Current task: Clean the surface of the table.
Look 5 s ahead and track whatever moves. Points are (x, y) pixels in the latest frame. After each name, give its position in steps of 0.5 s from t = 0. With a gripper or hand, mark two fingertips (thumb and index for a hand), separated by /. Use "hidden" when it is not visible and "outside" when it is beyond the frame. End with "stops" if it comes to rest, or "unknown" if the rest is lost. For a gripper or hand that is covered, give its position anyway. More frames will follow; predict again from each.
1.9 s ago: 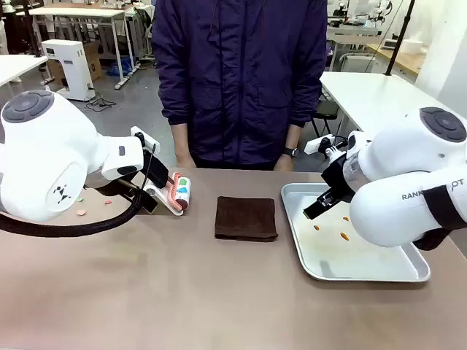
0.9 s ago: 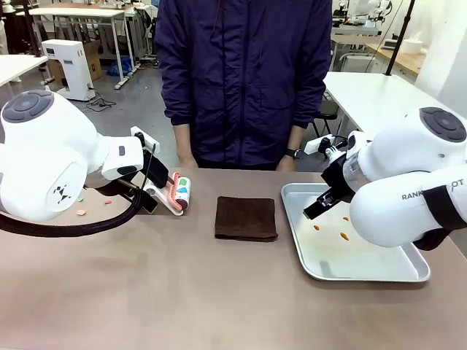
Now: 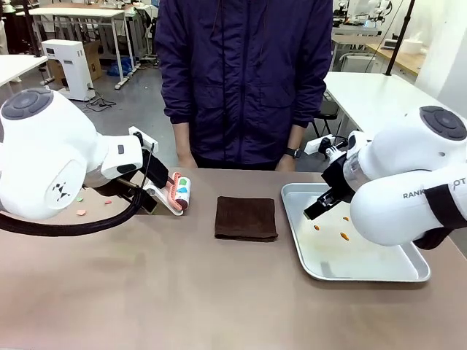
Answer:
robot's left gripper: (152, 213)/(125, 198) (151, 204)/(120, 203) (85, 150)/(63, 166) (19, 161)/(14, 192) (45, 155)/(45, 190) (45, 157)/(44, 192) (55, 149)/(51, 182) (122, 132)/(105, 160) (143, 144)/(120, 166) (149, 150)/(126, 170) (150, 151)/(126, 171)
robot's right gripper: (330, 199)/(306, 215) (356, 208)/(328, 211) (415, 192)/(393, 177) (460, 223)/(458, 195) (460, 238)/(462, 207) (459, 240)/(460, 210) (446, 224)/(439, 198) (354, 203)/(331, 190) (288, 210)/(257, 196) (278, 213)/(248, 201) (279, 214)/(249, 202)

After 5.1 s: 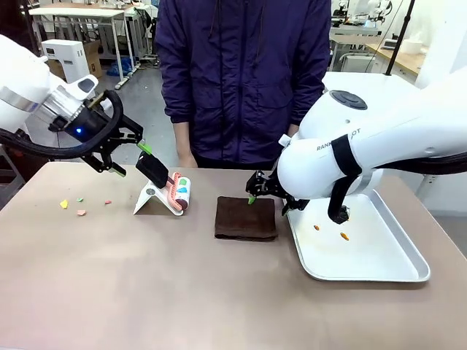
lint roller with black handle: (166, 182) (166, 182) (166, 182) (167, 182) (167, 182) (171, 180) (176, 176) (176, 172) (161, 153) (96, 149) (29, 159)
brown cloth: (246, 219) (246, 219) (246, 219) (246, 219) (246, 219) (245, 219) (243, 219) (242, 217) (246, 205) (284, 188) (344, 182)
robot's left gripper: (151, 154)/(128, 173) (159, 161)/(137, 181) (163, 158)/(142, 178) (164, 158)/(143, 179) (163, 166)/(159, 171) (163, 167)/(163, 168) (167, 166)/(162, 170) (167, 162)/(163, 167) (147, 141)/(146, 148) (64, 136)/(67, 146) outside
robot's right gripper: (280, 213)/(250, 202) (273, 213)/(244, 203) (271, 211)/(241, 204) (279, 216)/(249, 209) (272, 218)/(254, 214) (263, 218)/(251, 214) (257, 216)/(254, 215) (252, 215)/(249, 214) (246, 182)/(244, 179) (284, 173)/(283, 170) (350, 167)/(351, 163)

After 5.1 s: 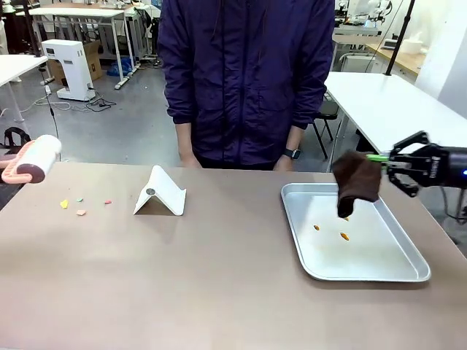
lint roller with black handle: (16, 161) (4, 168) (4, 168) (4, 167) (4, 166) (4, 166) (4, 166) (8, 180) (13, 185) (20, 191) (28, 198)
brown cloth: (356, 181) (412, 187) (413, 191) (414, 194) stops
hand on the left: (202, 171)/(195, 182) (197, 169)/(191, 181) (199, 170)/(192, 181) (200, 171)/(194, 181) (194, 161)/(187, 169) (162, 131)/(148, 136) (134, 131)/(108, 145) stops
robot's left gripper: outside outside outside outside outside outside outside outside outside outside (2, 190)/outside
robot's right gripper: (365, 163)/(365, 159) (421, 173)/(422, 169) (428, 184)/(429, 180) stops

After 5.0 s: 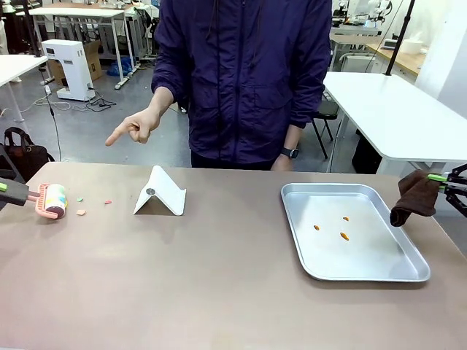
lint roller with black handle: (28, 198) (52, 193) (75, 190) (82, 180) (52, 176) (8, 200) (5, 218) stops
brown cloth: (415, 196) (415, 196) (415, 196) (415, 196) (415, 196) (415, 196) (415, 196) (415, 196) (415, 196) (407, 196) (376, 191)
yellow paper scrap: (64, 204) (75, 198) (109, 194) (119, 186) (78, 177) (6, 204) (2, 225) stops
green paper scrap: (80, 200) hidden hidden hidden hidden (25, 191) (16, 212) stops
peach paper scrap: (81, 213) hidden hidden hidden hidden (7, 216) (2, 234) stops
hand on the left: (132, 131)/(107, 144) (178, 146)/(176, 153) (181, 170)/(176, 179) (168, 175)/(163, 185) (170, 175)/(165, 185) (179, 170)/(173, 181) (197, 170)/(191, 180) (204, 169)/(197, 179) stops
hand on the right: (271, 175)/(276, 185) (262, 174)/(268, 184) (262, 173)/(268, 182) (267, 173)/(274, 182) (269, 173)/(275, 183) (268, 174)/(274, 183) (280, 173)/(286, 182) (282, 173)/(288, 182) stops
robot's left gripper: (2, 190)/outside (33, 185)/(30, 192) (60, 186)/(57, 192) (79, 186)/(76, 192) outside/(3, 159) outside outside stops
robot's right gripper: (427, 182)/(428, 178) (427, 182)/(428, 178) (427, 182)/(428, 178) (427, 182)/(428, 178) (427, 182)/(428, 179) (427, 182)/(428, 179) (427, 182)/(428, 179) (427, 182)/(428, 179) (427, 182)/(428, 179) (419, 182)/(419, 178) (382, 176)/(381, 173)

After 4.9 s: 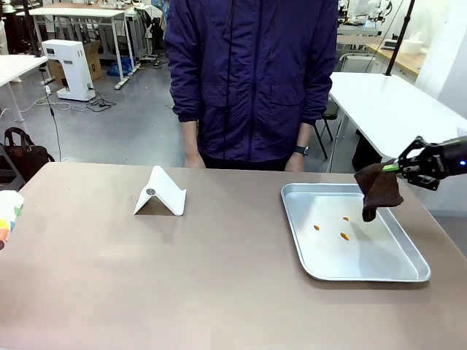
brown cloth: (378, 189) (368, 201) (358, 214) (349, 224) (343, 230) (340, 232) (346, 218) (329, 196) (345, 187) (387, 199) (399, 206)
robot's right gripper: (386, 174)/(385, 171) (383, 198)/(380, 196) (356, 211)/(354, 209) (331, 218)/(329, 216) (316, 230)/(314, 228) (326, 230)/(324, 229) (340, 212)/(338, 210) (327, 180)/(326, 177) (351, 168)/(351, 164) (400, 184)/(401, 180) (408, 192)/(409, 188)

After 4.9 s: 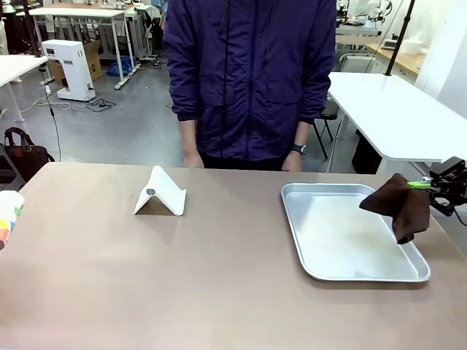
lint roller with black handle: (5, 217) (5, 217) (5, 217) (5, 217) (8, 214) (39, 200) (112, 172) (163, 162) (173, 172) stops
brown cloth: (399, 206) (399, 206) (399, 206) (399, 206) (385, 200) (347, 195) (279, 195) (241, 205) (248, 220) (253, 222) (253, 222)
yellow paper scrap: (3, 224) (3, 224) (3, 224) (3, 224) (8, 218) (11, 214) hidden hidden hidden hidden hidden
green paper scrap: (18, 211) (18, 211) (18, 211) (18, 211) (25, 206) (31, 202) hidden hidden hidden hidden hidden
peach paper scrap: (3, 234) (3, 234) (3, 234) (3, 234) (8, 230) (12, 227) hidden hidden hidden hidden hidden
robot's left gripper: outside outside outside outside outside outside (97, 143)/(95, 152) (154, 152)/(148, 158) (161, 161)/(155, 166) stops
robot's right gripper: (409, 191)/(409, 187) (409, 191)/(409, 187) (409, 191)/(410, 187) (409, 190)/(410, 187) (408, 191)/(409, 187) (350, 169)/(350, 166) (264, 160)/(263, 156) (238, 197)/(236, 194) (261, 214)/(258, 211) stops

